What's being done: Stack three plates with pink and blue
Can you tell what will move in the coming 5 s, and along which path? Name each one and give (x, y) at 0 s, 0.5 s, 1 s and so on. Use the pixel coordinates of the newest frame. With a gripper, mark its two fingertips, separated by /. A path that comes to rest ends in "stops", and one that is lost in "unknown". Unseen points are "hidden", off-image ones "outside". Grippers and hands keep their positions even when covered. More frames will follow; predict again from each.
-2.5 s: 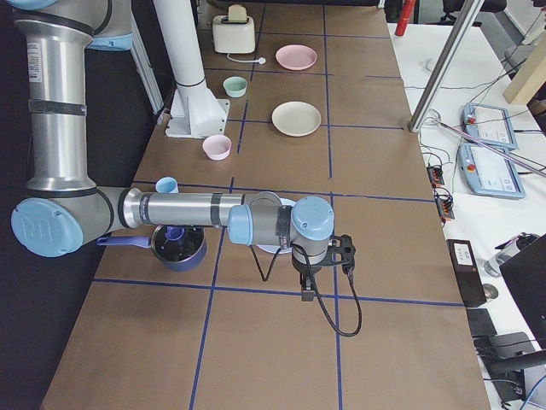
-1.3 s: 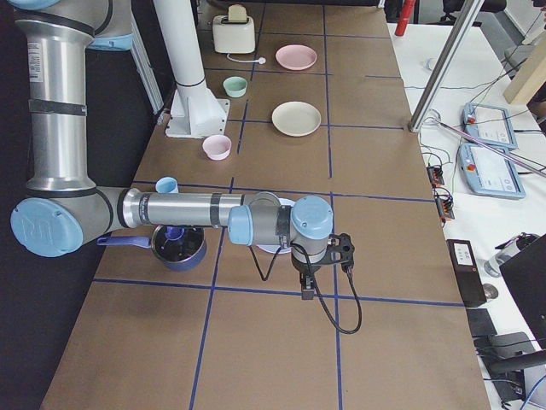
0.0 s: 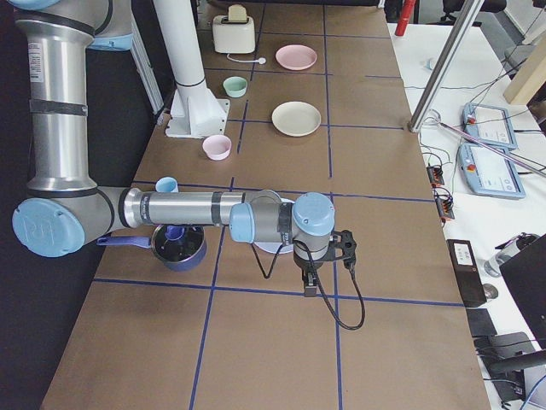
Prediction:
pink plate: (296, 57) (296, 57) (296, 57) (296, 57) (296, 57) (298, 53) (300, 47) (301, 42) (308, 49) (316, 62) (303, 87)
robot's left gripper: outside outside/(304, 6) (304, 13)/(304, 19) (299, 29)/(301, 36) (295, 40)/(297, 47) (295, 45)/(296, 48) (293, 46)/(293, 46) (292, 32)/(293, 32) (307, 31)/(308, 31) (306, 52)/(307, 53) (292, 76)/(292, 76)
robot's right gripper: (305, 260)/(307, 291) (310, 257)/(313, 288) (310, 256)/(313, 286) (310, 253)/(313, 283) (310, 251)/(313, 282) (311, 250)/(314, 281) (311, 247)/(314, 278) (311, 247)/(314, 277) (311, 243)/(312, 273) (312, 230)/(312, 259) (310, 227)/(311, 256)

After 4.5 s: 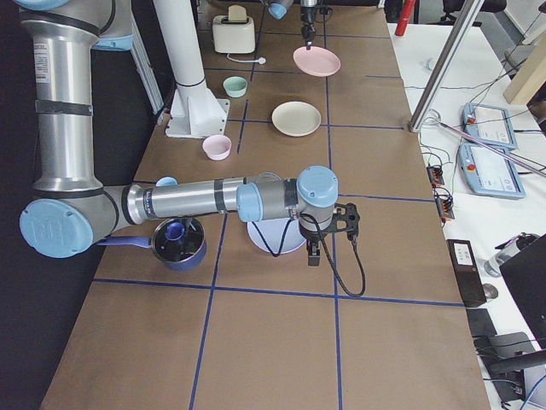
pink plate: (317, 61) (303, 86) (295, 105) (295, 110) (296, 115) stops
blue plate: (279, 225) (279, 225) (279, 225) (279, 225) (279, 225) (279, 225) (279, 225) (279, 225) (279, 225) (282, 222) (293, 203)
robot's left gripper: (307, 51)/(307, 52) (293, 75)/(293, 75) (285, 91)/(285, 91) (285, 95)/(285, 95) (284, 93)/(288, 96) (288, 73)/(296, 78) (290, 53)/(297, 59) (290, 46)/(296, 52) (290, 45)/(296, 51) (290, 45)/(296, 51) (293, 40)/(298, 47)
robot's right gripper: (312, 230)/(312, 259) (310, 227)/(311, 256) (310, 227)/(311, 256) (310, 227)/(311, 256) (310, 227)/(310, 256) (300, 229)/(299, 257) (286, 232)/(284, 256) (279, 238)/(277, 261) (277, 247)/(275, 260) (276, 251)/(276, 253) (288, 229)/(288, 231)

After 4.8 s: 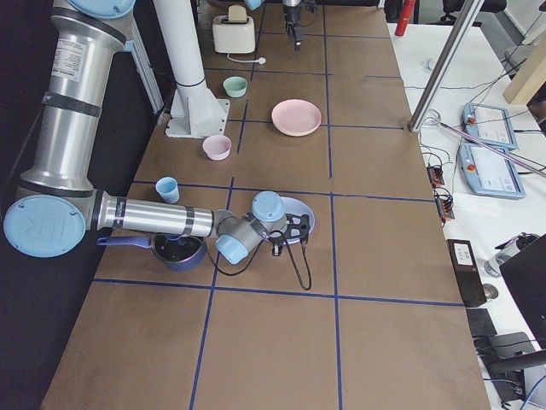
blue plate: (283, 220) (303, 184) (316, 151) (316, 122) (311, 113) (303, 114) (296, 115) stops
robot's left gripper: (290, 44)/(297, 50) (296, 31)/(300, 40) (303, 14)/(303, 24) (309, 6)/(308, 15) (312, 1)/(311, 10) (313, 0)/(311, 9) outside/(311, 8) outside/(312, 6) outside outside outside
robot's right gripper: (281, 244)/(281, 245) (300, 207)/(300, 208) (316, 163)/(316, 164) (309, 133)/(309, 134) (293, 119)/(293, 120) (289, 120)/(289, 121) (292, 117)/(291, 125) (304, 121)/(301, 139) (315, 159)/(319, 176) (313, 203)/(321, 226) (298, 237)/(303, 264)

